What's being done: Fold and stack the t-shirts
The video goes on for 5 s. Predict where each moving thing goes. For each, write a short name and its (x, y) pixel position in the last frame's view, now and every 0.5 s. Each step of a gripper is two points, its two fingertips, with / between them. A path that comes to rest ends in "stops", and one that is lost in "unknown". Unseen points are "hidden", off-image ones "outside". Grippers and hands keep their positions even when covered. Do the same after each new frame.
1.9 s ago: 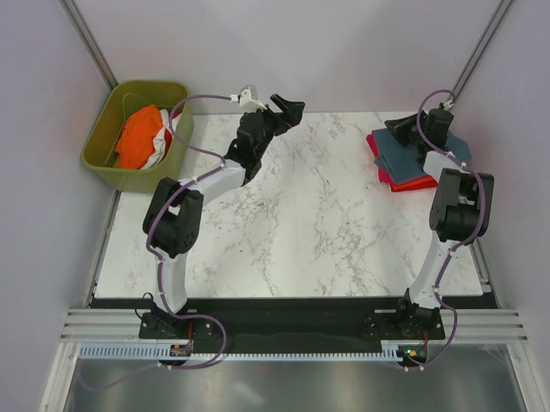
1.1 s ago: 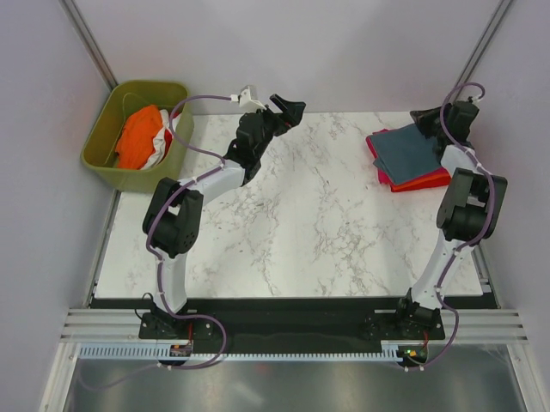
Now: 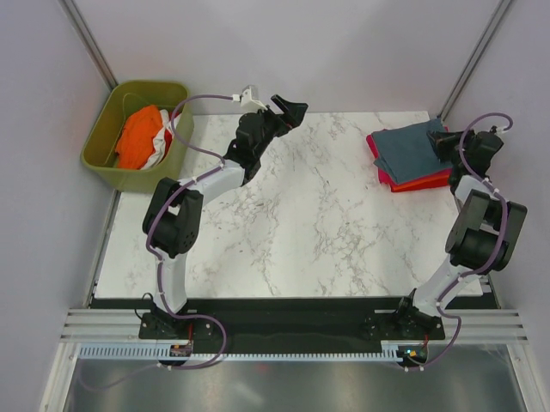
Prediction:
stack of folded grey and red t-shirts: (417, 154) (417, 154) (417, 154) (417, 155) (417, 156) (419, 161) (432, 175) (440, 186) stops
robot's right gripper: (429, 133)/(429, 133) (418, 150)/(418, 150) (401, 87)/(401, 87) (399, 115)/(399, 115) (399, 122)/(399, 122) (397, 138)/(397, 138) (417, 155)/(417, 155) (427, 161)/(427, 161) (414, 115)/(421, 126) (432, 167)/(445, 188) (425, 228)/(429, 238)

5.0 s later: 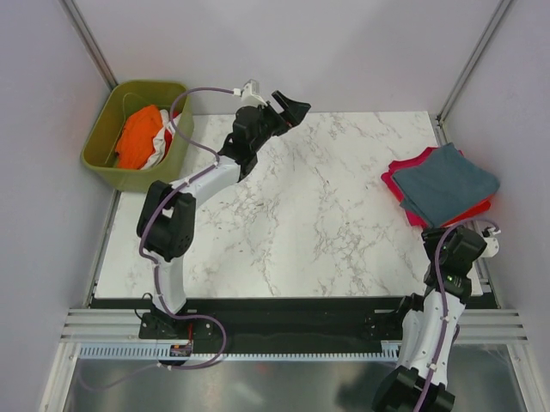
robot's left gripper: (291, 115)/(308, 105) (274, 112)/(289, 100) (272, 113)/(286, 100) (272, 113)/(286, 100) (272, 114)/(286, 101) (274, 117)/(288, 103) (269, 126)/(283, 112) (248, 146)/(266, 134) (241, 160)/(261, 148) (230, 165)/(251, 154) (218, 198)/(241, 187)
robot's right gripper: (425, 228)/(429, 238) (426, 239)/(428, 251) (433, 226)/(434, 237) (425, 221)/(425, 221) (414, 219)/(414, 219) (417, 219)/(418, 225) (405, 187)/(405, 187) (370, 177)/(370, 177) (384, 177)/(384, 177) (386, 172)/(390, 173) (344, 162)/(372, 166)

